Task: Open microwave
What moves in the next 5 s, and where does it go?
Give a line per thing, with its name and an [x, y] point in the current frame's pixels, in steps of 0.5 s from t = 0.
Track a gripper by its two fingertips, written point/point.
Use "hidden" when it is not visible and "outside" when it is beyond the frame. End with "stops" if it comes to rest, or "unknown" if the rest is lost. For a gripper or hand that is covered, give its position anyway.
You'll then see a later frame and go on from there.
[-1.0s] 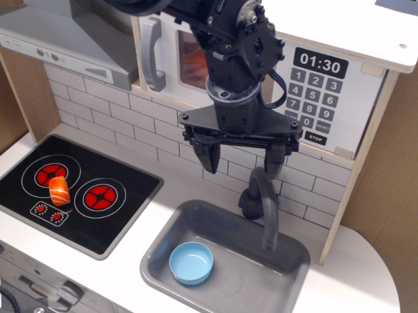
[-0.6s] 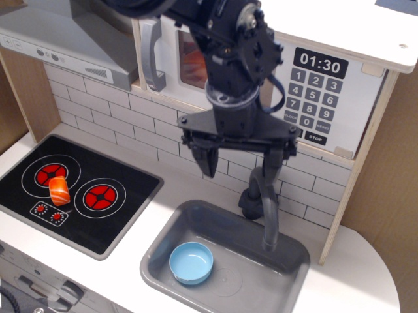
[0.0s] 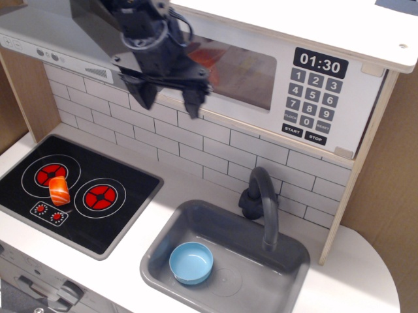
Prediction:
white microwave door: [253, 83] [253, 84] [253, 84] [252, 85] [251, 85] [245, 93] [239, 100] [239, 100] [239, 100] [260, 132] [281, 165]
black robot gripper: [148, 108]/[194, 117] [127, 94]/[170, 102] [126, 87]/[164, 98] [126, 80]/[157, 94] [125, 73]/[151, 91] [78, 123]/[110, 141] [30, 173]/[70, 192] [6, 104]/[48, 109] [27, 72]/[72, 65] [78, 127]/[125, 125] [128, 181]/[178, 185]

